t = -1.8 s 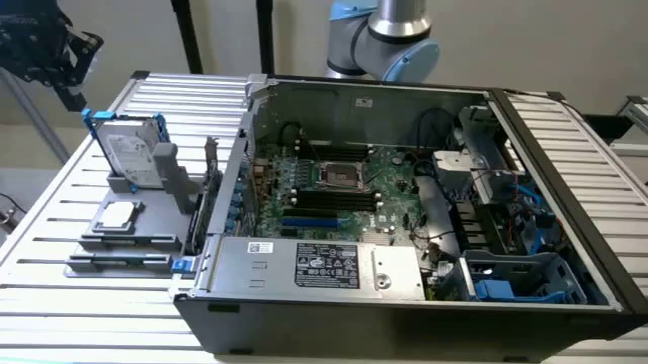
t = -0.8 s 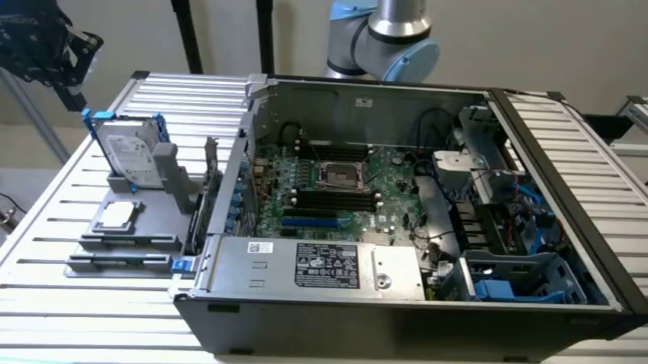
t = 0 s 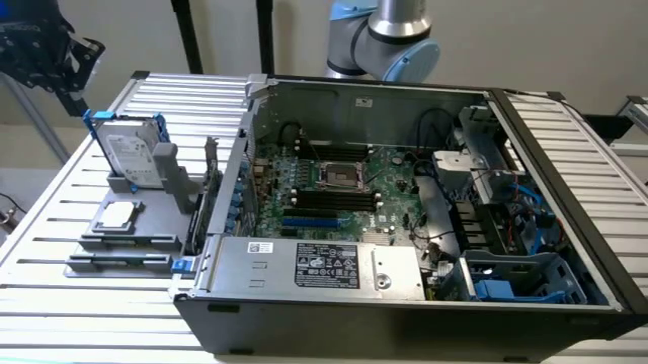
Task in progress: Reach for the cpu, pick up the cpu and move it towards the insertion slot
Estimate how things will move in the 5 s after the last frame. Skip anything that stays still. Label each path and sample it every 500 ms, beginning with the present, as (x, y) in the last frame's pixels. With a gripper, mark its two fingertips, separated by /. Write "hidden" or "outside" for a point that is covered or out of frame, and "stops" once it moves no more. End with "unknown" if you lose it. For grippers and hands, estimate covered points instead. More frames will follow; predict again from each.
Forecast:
gripper: (87, 119)/(87, 119) (87, 124)/(87, 124) (82, 129)/(81, 129) (73, 132)/(72, 132) (69, 133)/(69, 133) (72, 134)/(65, 134) (81, 134)/(54, 133) (89, 134)/(45, 131) (94, 136)/(40, 132) (96, 141)/(42, 138) (98, 146)/(45, 143)

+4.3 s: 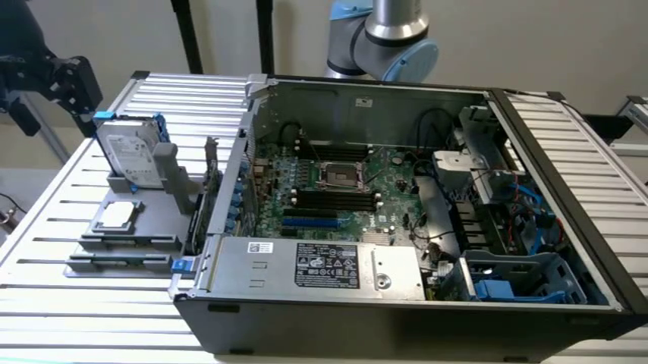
gripper: (96, 139)/(41, 136) (98, 144)/(44, 141) (100, 150)/(47, 147) (101, 155)/(49, 152) (103, 160)/(52, 157) (105, 165)/(54, 163) (107, 170)/(57, 167) (109, 174)/(60, 172) (113, 178)/(64, 176) (116, 182)/(68, 180) (118, 185)/(71, 183)

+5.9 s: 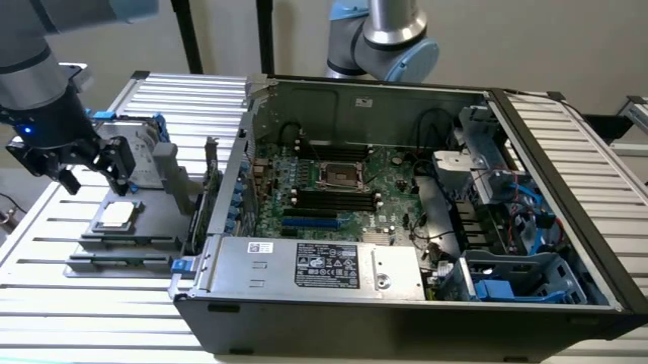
gripper: (122, 192)/(76, 190) (124, 195)/(79, 193) (126, 199)/(81, 197) (128, 202)/(84, 200) (130, 205)/(87, 203) (132, 208)/(89, 206) (132, 210)/(90, 208) stops

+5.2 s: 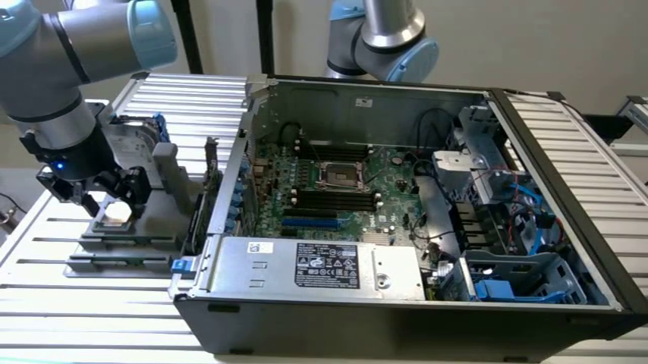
square silver CPU: (117, 213) (117, 213) (117, 213) (117, 213) (117, 213) (117, 212) (117, 211) (115, 209) (110, 203) (104, 196) (98, 186)
gripper: (135, 212)/(93, 211) (135, 212)/(93, 210) (132, 213)/(98, 211) (130, 213)/(99, 212) (129, 213)/(101, 212) (129, 213)/(101, 212) (129, 213)/(101, 212) (128, 210)/(99, 209) (125, 205)/(95, 204) (120, 197)/(90, 196) (115, 189)/(84, 187)

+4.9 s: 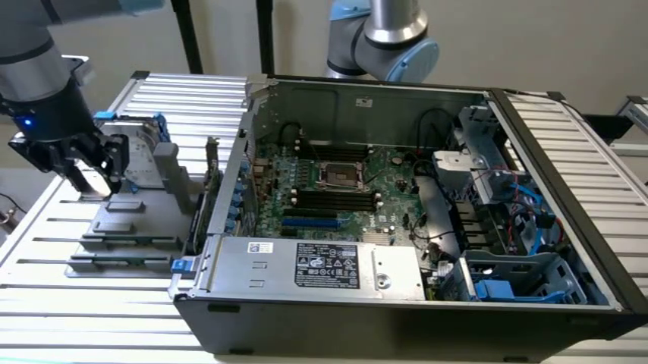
square silver CPU: (99, 188) (92, 177) (88, 165) (89, 154) (93, 142) (102, 129) (112, 118) (128, 106) (145, 103) (164, 99) (183, 96)
gripper: (116, 191)/(85, 189) (112, 182)/(80, 180) (109, 172)/(76, 170) (111, 163)/(76, 160) (119, 153)/(84, 150) (131, 142)/(94, 139) (144, 131)/(106, 127) (159, 123)/(121, 119) (177, 120)/(139, 116) (196, 118)/(158, 113) (214, 115)/(177, 111)

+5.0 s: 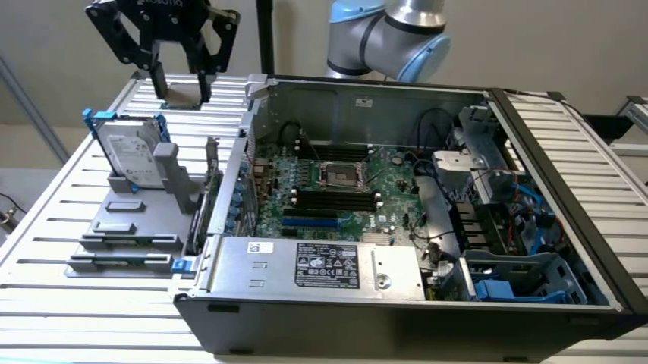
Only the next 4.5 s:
square silver CPU: (183, 96) (203, 94) (222, 94) (242, 95) (262, 97) (281, 98) (301, 100) (314, 99) (327, 97) (338, 95)
gripper: (214, 115)/(177, 111) (233, 114)/(196, 110) (252, 113)/(215, 110) (270, 114)/(234, 110) (287, 116)/(252, 112) (305, 119)/(270, 116) (321, 122)/(288, 118) (335, 121)/(304, 118) (346, 118)/(315, 114) (354, 114)/(324, 110)

